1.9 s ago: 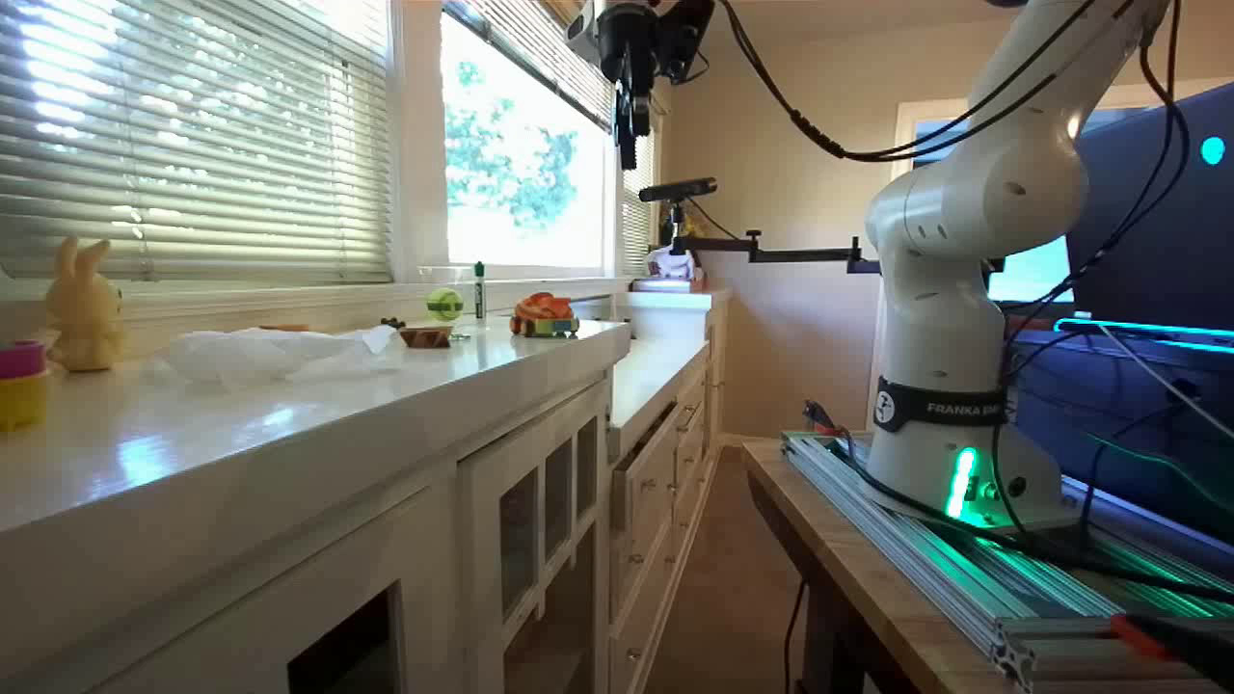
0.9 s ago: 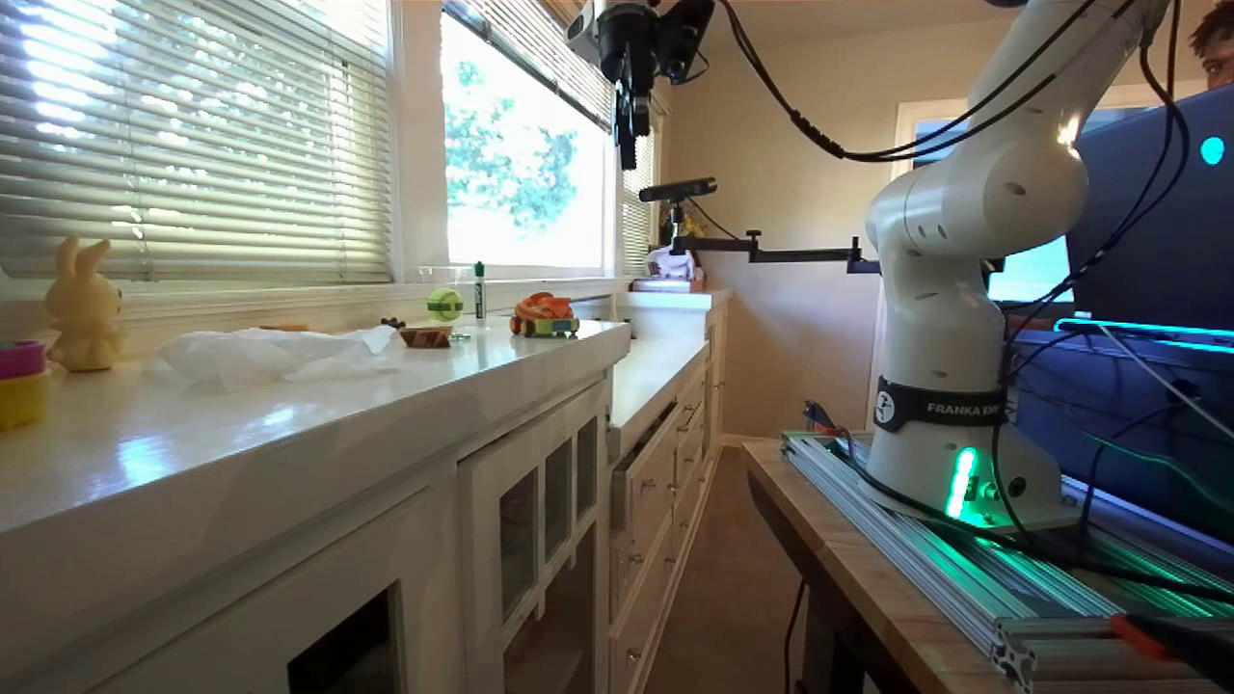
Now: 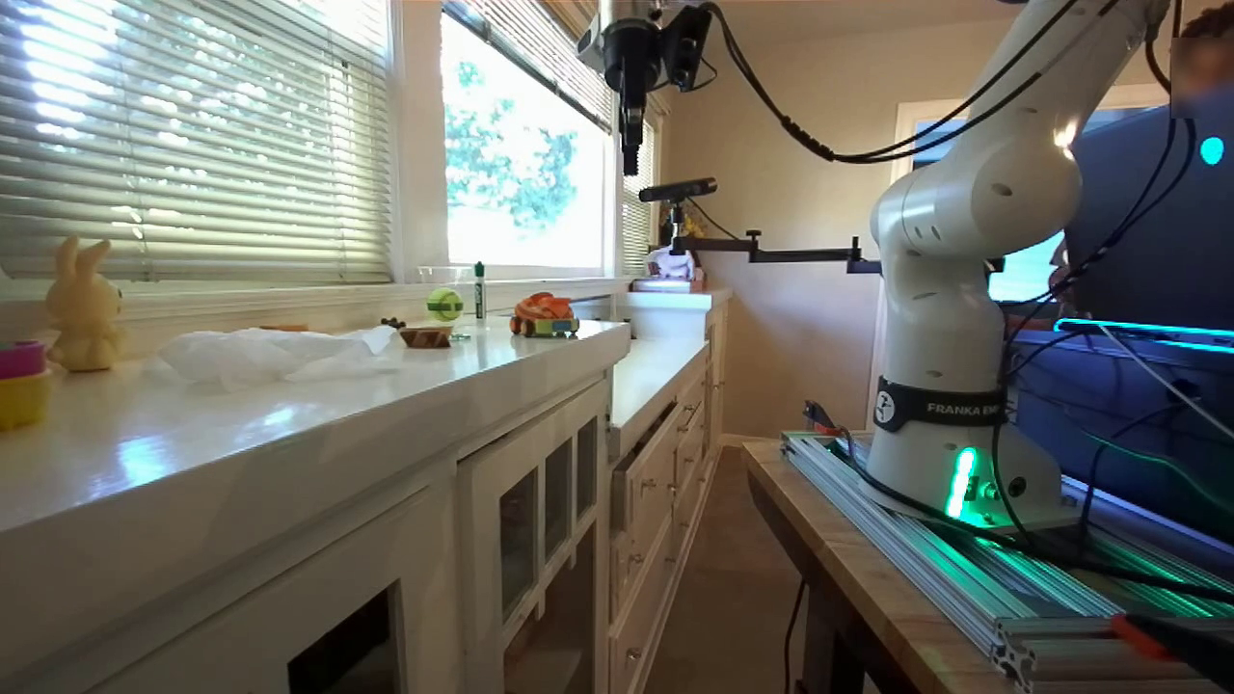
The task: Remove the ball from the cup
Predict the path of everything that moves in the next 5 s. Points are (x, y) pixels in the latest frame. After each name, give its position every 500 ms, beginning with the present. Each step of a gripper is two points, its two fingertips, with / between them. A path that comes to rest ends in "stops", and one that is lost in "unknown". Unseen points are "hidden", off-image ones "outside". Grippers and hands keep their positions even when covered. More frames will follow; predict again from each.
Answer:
gripper: (630, 175)/(632, 147) (633, 188)/(622, 168) (619, 189)/(605, 171) (619, 192)/(605, 174) (597, 191)/(584, 180) (561, 189)/(546, 180) (537, 200)/(521, 192) (529, 201)/(514, 196) (501, 192)/(485, 187) (474, 219)/(456, 212) (465, 234)/(447, 224)

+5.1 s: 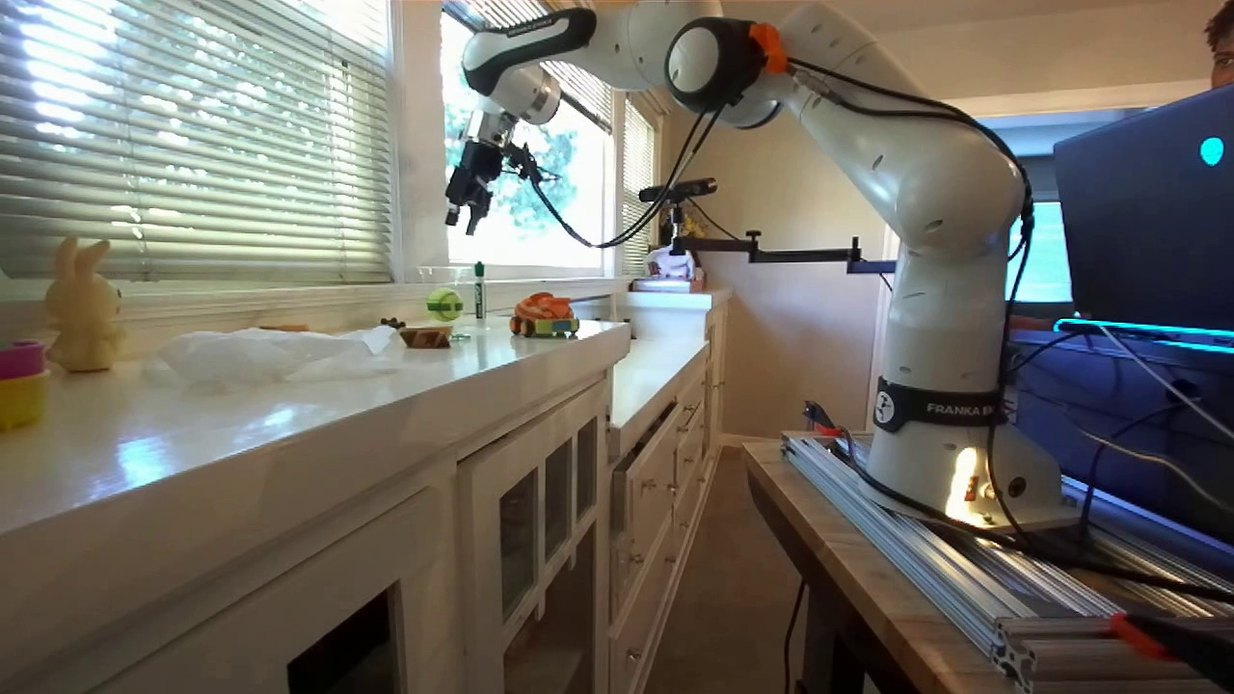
yellow-green tennis ball: (445, 305) (445, 305) (445, 305) (446, 304) (450, 303) (455, 302) (476, 293) (511, 273) (534, 262) (524, 252) (508, 243)
clear plastic cup: (443, 295) (443, 295) (443, 295) (444, 295) (448, 293) (455, 294) (476, 283) (508, 264) (530, 254) (518, 245) (502, 235)
gripper: (467, 237)/(450, 227) (473, 252)/(456, 244) (468, 261)/(450, 254) (466, 271)/(451, 266) (464, 277)/(458, 275) (464, 273)/(462, 272) (480, 258)/(479, 258) (504, 236)/(503, 237) (518, 230)/(518, 231) (503, 223)/(503, 225) (490, 213)/(491, 215)

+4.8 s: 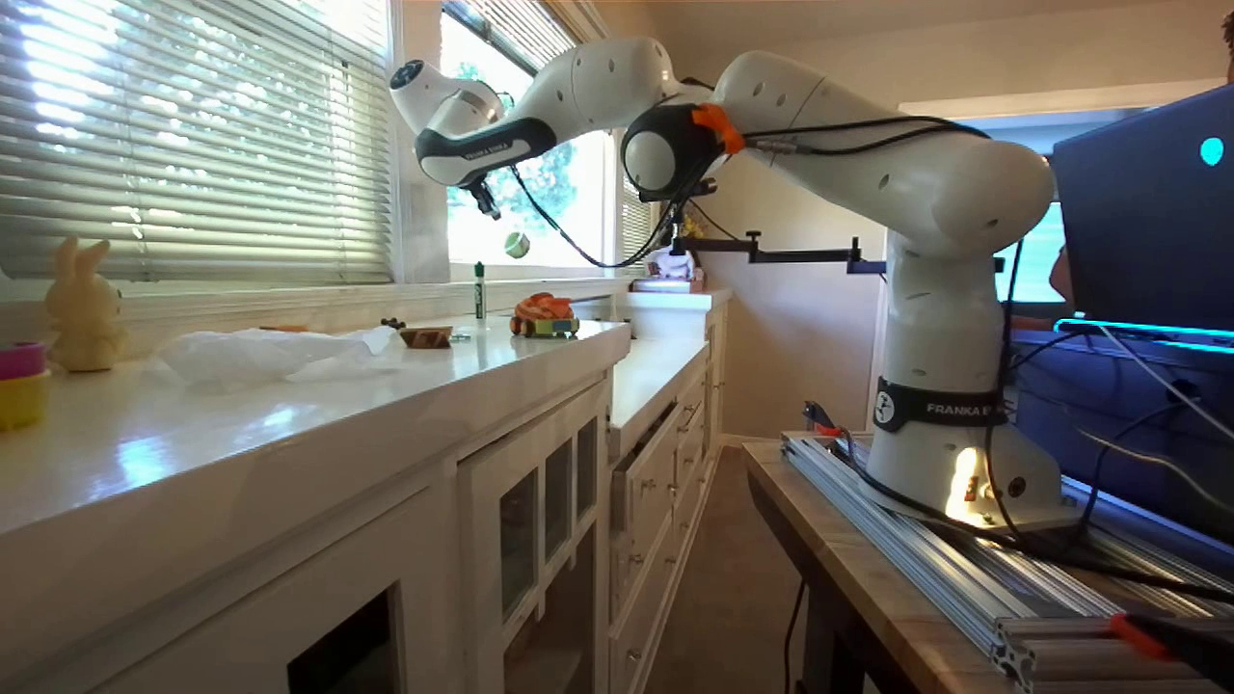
yellow-green tennis ball: (517, 245) (494, 240) (473, 238) (448, 238) (430, 235) (416, 244) (413, 249) (410, 247) (407, 243) (407, 233) (408, 224)
clear plastic cup: (511, 237) (489, 231) (467, 229) (443, 227) (424, 224) (410, 234) (406, 238) (402, 235) (399, 231) (401, 224) (404, 218)
gripper: (496, 216)/(496, 218) (478, 208)/(478, 210) (456, 204)/(456, 206) (436, 208)/(437, 210) (414, 190)/(414, 192) (406, 207)/(406, 209) (400, 211)/(400, 212) (399, 206)/(400, 207) (382, 211)/(383, 214) (384, 199)/(385, 201) (383, 195)/(385, 197)

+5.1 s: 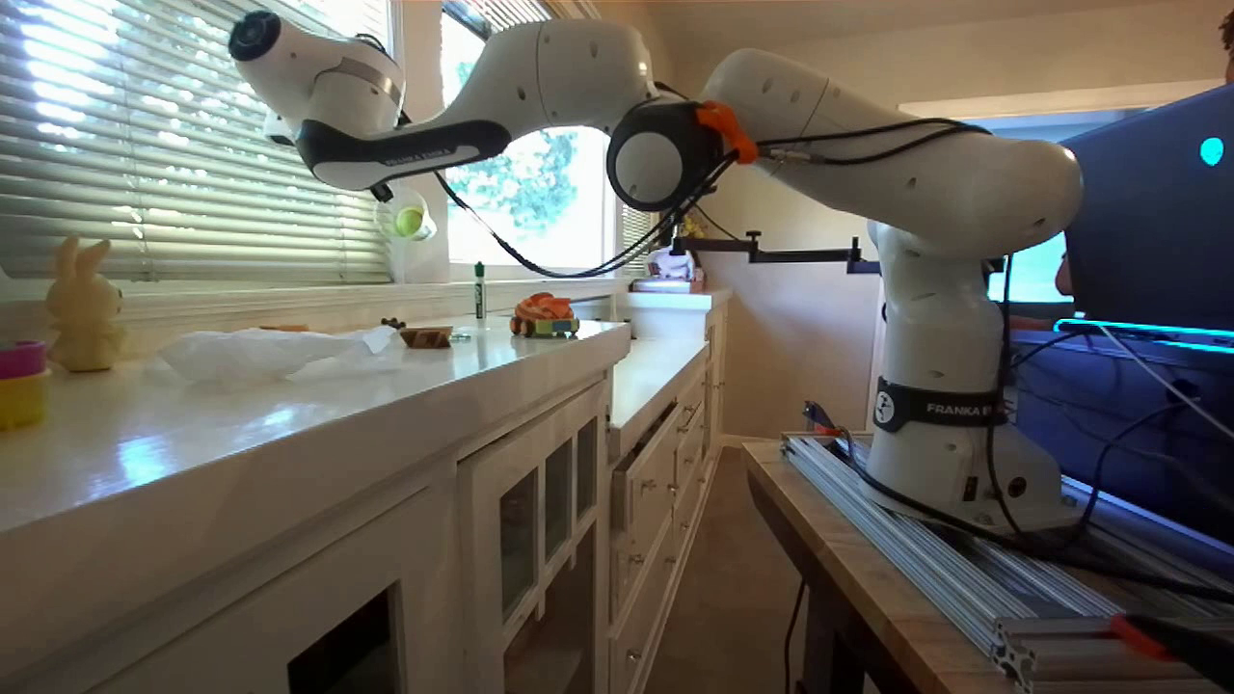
yellow-green tennis ball: (409, 222) (411, 212) (411, 206) (410, 212) (408, 215) hidden (405, 214) (407, 207) (407, 200) (194, 329) hidden
clear plastic cup: (405, 216) (409, 206) (411, 200) (411, 203) (409, 205) (409, 212) (409, 211) (409, 203) (409, 193) stops

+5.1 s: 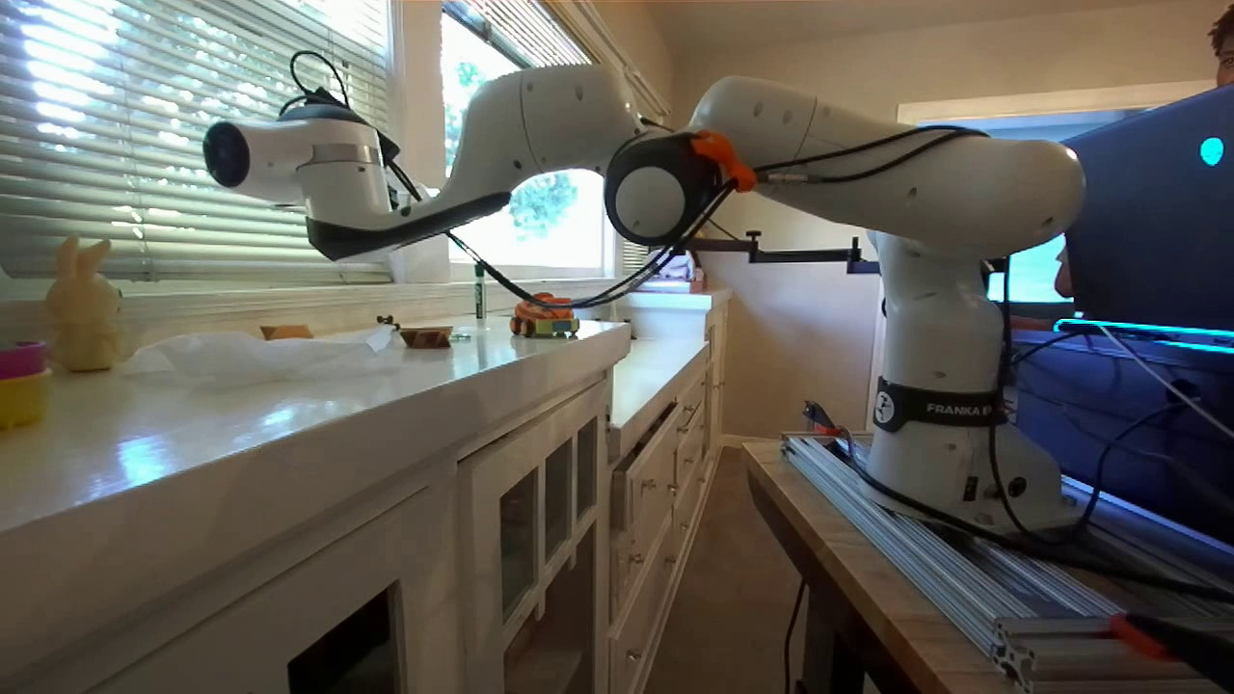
yellow-green tennis ball: hidden (112, 405) (295, 387) hidden hidden hidden hidden hidden hidden hidden hidden
clear plastic cup: (415, 195) (418, 169) (399, 156) (362, 174) (341, 190) (349, 209) (352, 222) (344, 233) (337, 244) (340, 259) (351, 275)
gripper: (387, 192)/(390, 194) (397, 146)/(399, 148) (384, 122)/(385, 125) (350, 145)/(350, 148) (327, 156)/(327, 158) (349, 181)/(350, 183) (348, 192)/(349, 193) (359, 197)/(360, 198) (327, 208)/(327, 208) (344, 228)/(345, 228) (351, 246)/(351, 245)

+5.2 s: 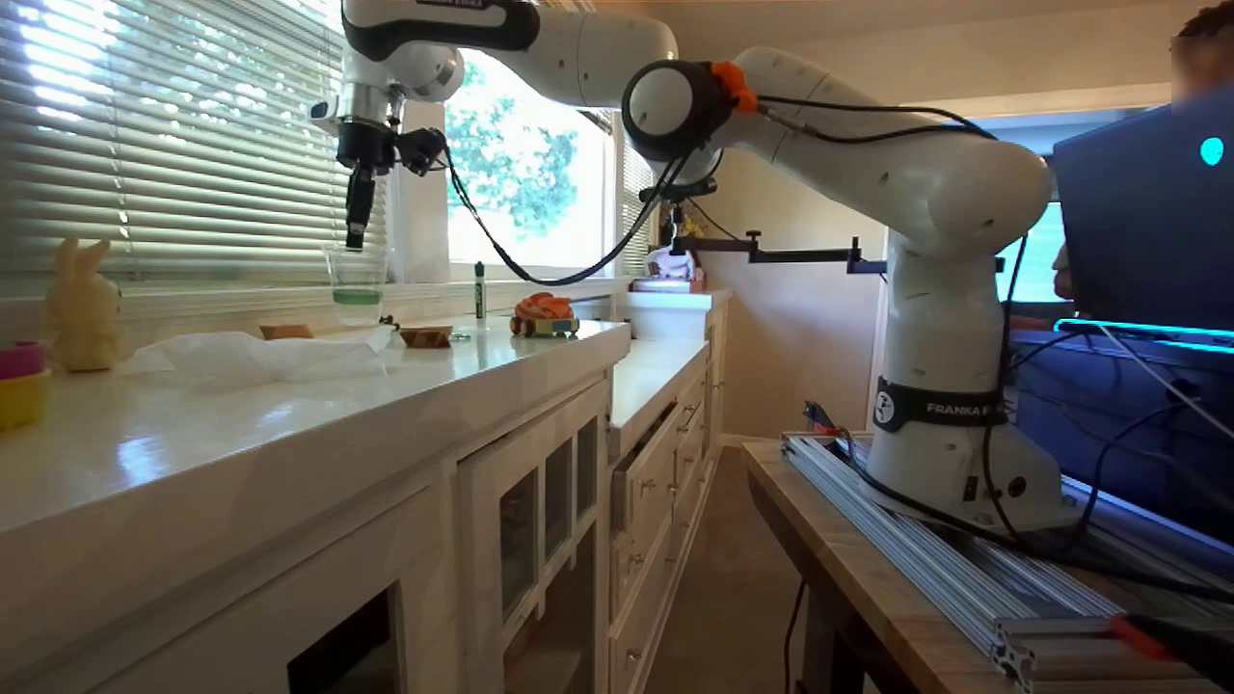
clear plastic cup: (355, 281) (364, 291) (366, 293) (368, 298) stops
gripper: (353, 252)/(353, 252) (360, 259)/(361, 258) (363, 261)/(363, 260) (364, 264)/(365, 263) (365, 266)/(366, 259) (358, 234)/(360, 225) (354, 226)/(356, 218) (351, 231)/(345, 221) (341, 222)/(324, 208) (341, 225)/(322, 210) (331, 241)/(295, 226)

